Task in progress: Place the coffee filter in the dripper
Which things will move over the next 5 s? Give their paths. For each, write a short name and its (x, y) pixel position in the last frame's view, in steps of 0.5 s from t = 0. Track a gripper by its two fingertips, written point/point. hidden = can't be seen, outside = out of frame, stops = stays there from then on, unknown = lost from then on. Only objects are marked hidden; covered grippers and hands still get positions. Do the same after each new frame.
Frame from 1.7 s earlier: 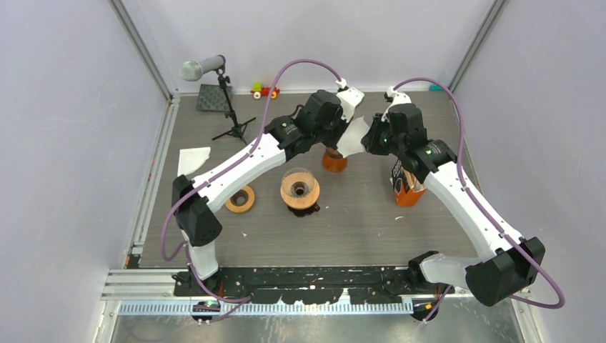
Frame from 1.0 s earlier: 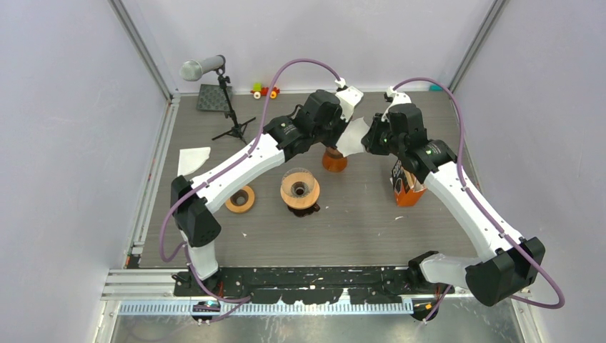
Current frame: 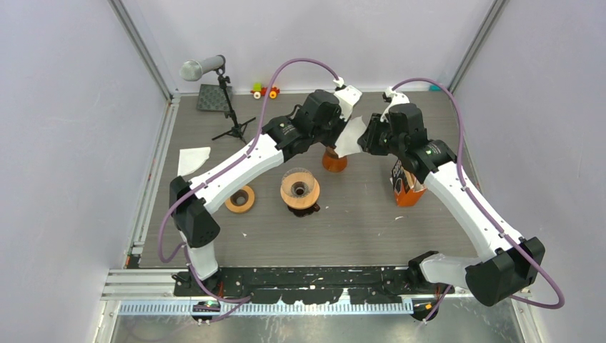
white paper coffee filter: (349, 137) (345, 143) (341, 147) (342, 148) (343, 148) stops
robot's left gripper: (339, 132)/(340, 133) (337, 143)/(338, 144) (341, 145)/(341, 145) (341, 145)/(342, 146) (340, 143)/(341, 143) (341, 143)/(342, 144) (342, 145)/(343, 145) (343, 145)/(343, 146) (343, 148)/(344, 149) (333, 139)/(338, 143) (328, 136)/(344, 144)

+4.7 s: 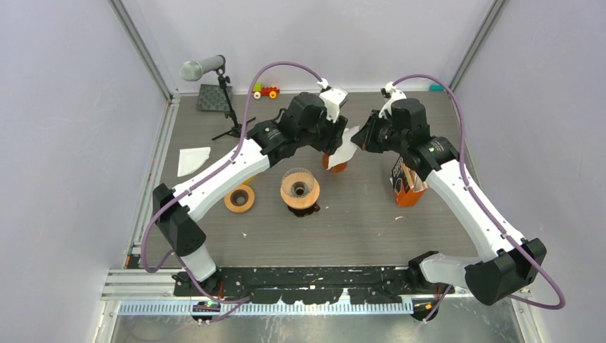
white paper coffee filter: (343, 148) (349, 143) (350, 142) (347, 141) (344, 143) (342, 145) (344, 147) (342, 143) (342, 141) (334, 144) (309, 158)
robot's left gripper: (328, 134)/(342, 142) (330, 140)/(347, 149) (330, 142)/(346, 151) (326, 138)/(341, 147) (336, 146)/(337, 147) (336, 145)/(337, 146) (336, 148)/(337, 148) (333, 136)/(337, 140) (335, 137)/(341, 142) (331, 144)/(332, 145) (300, 159)/(300, 160)
robot's right gripper: (354, 139)/(354, 139) (358, 133)/(358, 133) (358, 131)/(358, 131) (356, 133)/(356, 133) (354, 135)/(354, 135) (351, 139)/(359, 140) (356, 141)/(359, 141) (355, 139)/(355, 139) (353, 135)/(353, 135) (345, 142)/(358, 144) (347, 159)/(359, 152)

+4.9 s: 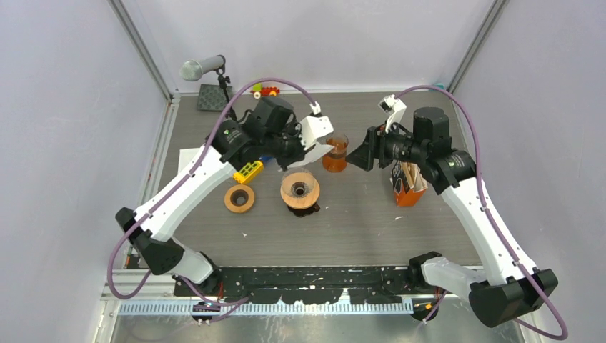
white paper coffee filter: (311, 155) (298, 176) (298, 182) (301, 184) (300, 185) (297, 185) (299, 181) stops
robot's left gripper: (304, 157)/(304, 158) (291, 174)/(291, 175) (292, 182)/(292, 183) (295, 183)/(295, 183) (296, 183)/(296, 184) (291, 175)/(295, 187) (281, 165)/(292, 180) (273, 169)/(289, 181) (268, 176)/(286, 184) (271, 175)/(288, 183) (271, 181)/(289, 187)
robot's right gripper: (347, 158)/(359, 152) (346, 161)/(357, 154) (335, 166)/(346, 162) (327, 173)/(337, 168) (323, 176)/(332, 172) (321, 178)/(331, 173) (321, 179)/(331, 173) (322, 178)/(332, 173) (317, 171)/(329, 165) (313, 179)/(325, 173) (311, 172)/(323, 167)

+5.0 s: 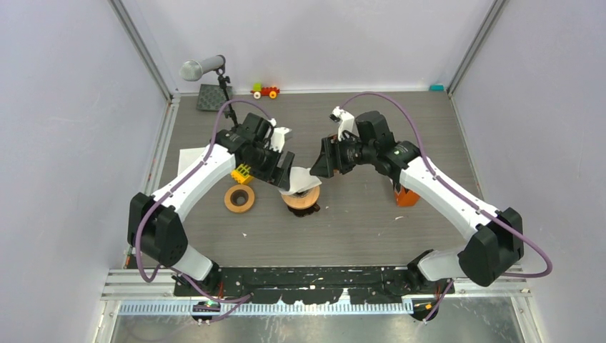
robot's right gripper: (311, 173)/(323, 168) (307, 180)/(320, 174) (307, 180)/(320, 176) (306, 184)/(317, 180) (307, 184)/(317, 181) (306, 182)/(317, 178) (305, 184)/(316, 180) (306, 183)/(314, 181) (305, 183)/(310, 181) stops

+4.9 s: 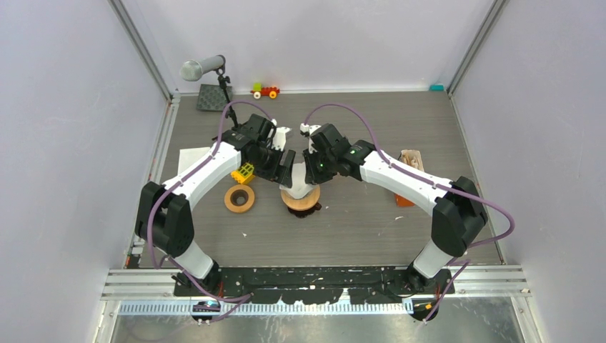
amber glass carafe: hidden hidden (334, 153) (334, 153) hidden (334, 153) (334, 153) (334, 153) (336, 155) (339, 160) (343, 165)
robot's left gripper: (274, 180)/(291, 185) (275, 181)/(292, 187) (275, 183)/(292, 188) (276, 183)/(293, 188) (275, 182)/(293, 188) (274, 175)/(292, 183) (271, 165)/(290, 175) (271, 154)/(290, 167) stops
robot's right gripper: (308, 181)/(309, 181) (307, 182)/(311, 180) (306, 182)/(312, 180) (306, 182)/(312, 180) (303, 183)/(315, 179) (303, 179)/(315, 174) (317, 160)/(330, 155) (345, 140)/(360, 138) (342, 139)/(353, 138) (344, 143)/(351, 143) (350, 145)/(351, 145)

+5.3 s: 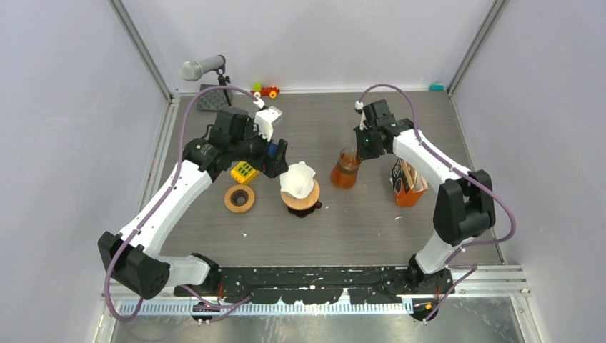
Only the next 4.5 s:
amber glass carafe: (346, 169) (345, 186) (342, 192) (345, 192) stops
robot's left gripper: (268, 153)/(288, 168) (248, 150)/(270, 162) (234, 150)/(256, 160) (241, 147)/(262, 155) (233, 165)/(253, 176) (232, 189)/(246, 206) (240, 199)/(249, 215) (241, 202)/(249, 217) (240, 208)/(243, 215) (250, 181)/(254, 190)
robot's right gripper: (358, 159)/(359, 158) (357, 176)/(358, 175) (353, 180)/(355, 180) (356, 181)/(358, 180) (356, 182)/(362, 179) (352, 175)/(368, 167) (355, 172)/(371, 165) (357, 172)/(372, 165) (359, 171)/(375, 164) (361, 169)/(377, 163)

